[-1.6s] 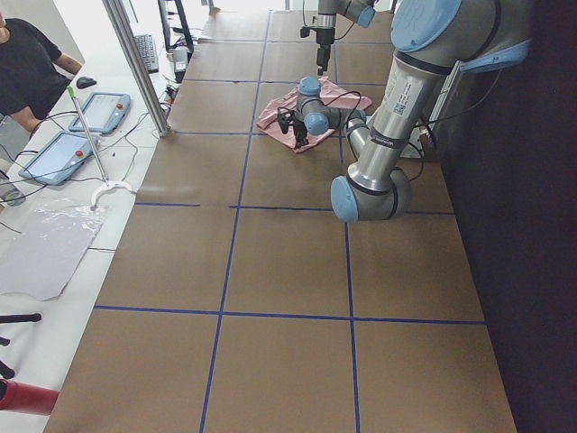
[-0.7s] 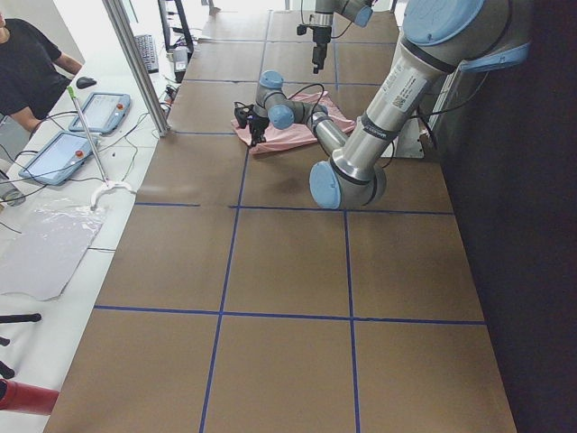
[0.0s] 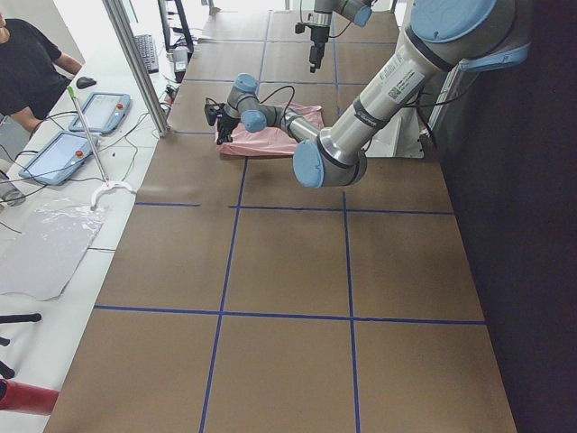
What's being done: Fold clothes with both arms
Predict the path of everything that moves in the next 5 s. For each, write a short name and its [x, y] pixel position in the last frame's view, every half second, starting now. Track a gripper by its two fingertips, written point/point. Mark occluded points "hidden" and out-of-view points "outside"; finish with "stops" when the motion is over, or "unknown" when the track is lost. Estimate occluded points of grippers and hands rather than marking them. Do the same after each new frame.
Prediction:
robot's left gripper: [220, 144]/[219, 144] [210, 145]/[209, 141] [234, 146]/[229, 128] [288, 147]/[279, 131] [323, 157]/[311, 143] [328, 161]/[316, 149] [328, 160]/[317, 149] [325, 157]/[319, 152] [322, 151]/[322, 150] [319, 146]/[319, 146] [318, 146]/[318, 146]
robot's right gripper: [313, 74]/[318, 71] [308, 76]/[314, 72] [300, 82]/[305, 77] [301, 85]/[304, 79] [301, 85]/[305, 80] [301, 85]/[304, 80] [301, 85]/[304, 79] [301, 85]/[304, 79] [301, 85]/[304, 80] [300, 103]/[308, 97] [301, 112]/[310, 104]

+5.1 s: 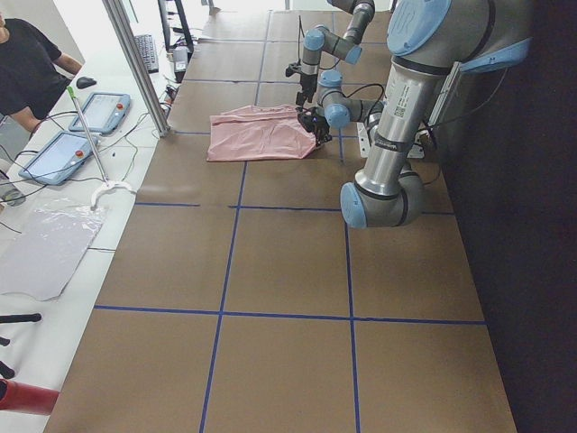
pink shirt: [262, 133] [262, 133] [262, 133] [262, 133] [262, 133] [262, 133] [271, 133] [275, 134] [274, 136] [274, 137] [266, 137]
robot's left gripper: [318, 146]/[318, 146] [317, 146]/[317, 145] [317, 146]/[317, 145] [318, 146]/[317, 146] [318, 146]/[318, 146] [318, 146]/[318, 146] [328, 144]/[328, 144] [345, 137]/[345, 137] [331, 140]/[331, 140] [316, 143]/[316, 142] [299, 143]/[299, 142]
robot's right gripper: [301, 113]/[310, 104] [304, 117]/[312, 108] [305, 119]/[313, 109] [306, 118]/[311, 112] [308, 117]/[308, 116] [306, 115]/[307, 115] [311, 110]/[312, 110] [325, 107]/[325, 106] [315, 105]/[316, 105] [297, 104]/[298, 104] [281, 107]/[281, 107]

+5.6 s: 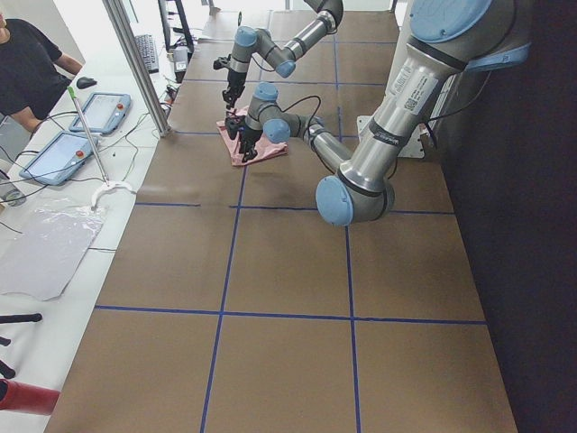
robot's left gripper: [244, 161]/[242, 155] [233, 166]/[229, 149] [214, 167]/[214, 148] [171, 187]/[182, 169] [180, 227]/[198, 206] [209, 280]/[222, 254] [223, 319]/[237, 289] [236, 329]/[249, 298] [236, 328]/[248, 296] stops
robot's right gripper: [230, 110]/[232, 109] [212, 98]/[222, 92] [213, 66]/[220, 58] [233, 29]/[235, 22] [266, 16]/[265, 9] [278, 18]/[278, 11] [284, 19]/[284, 14] [287, 18]/[288, 13] [282, 9]/[284, 4] stops

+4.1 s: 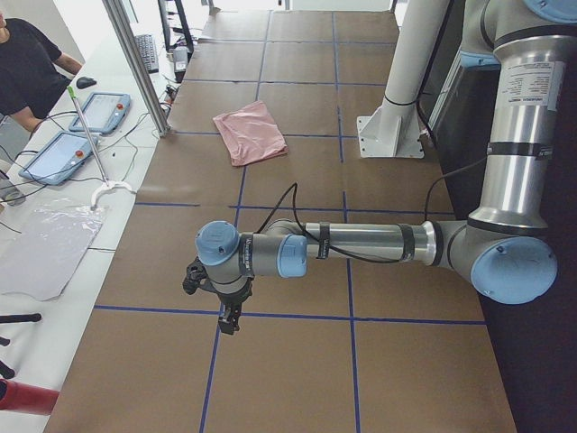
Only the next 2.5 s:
robot's left gripper: [236, 327]/[248, 296] [236, 327]/[248, 295] [238, 323]/[245, 291] [240, 317]/[243, 285] stops

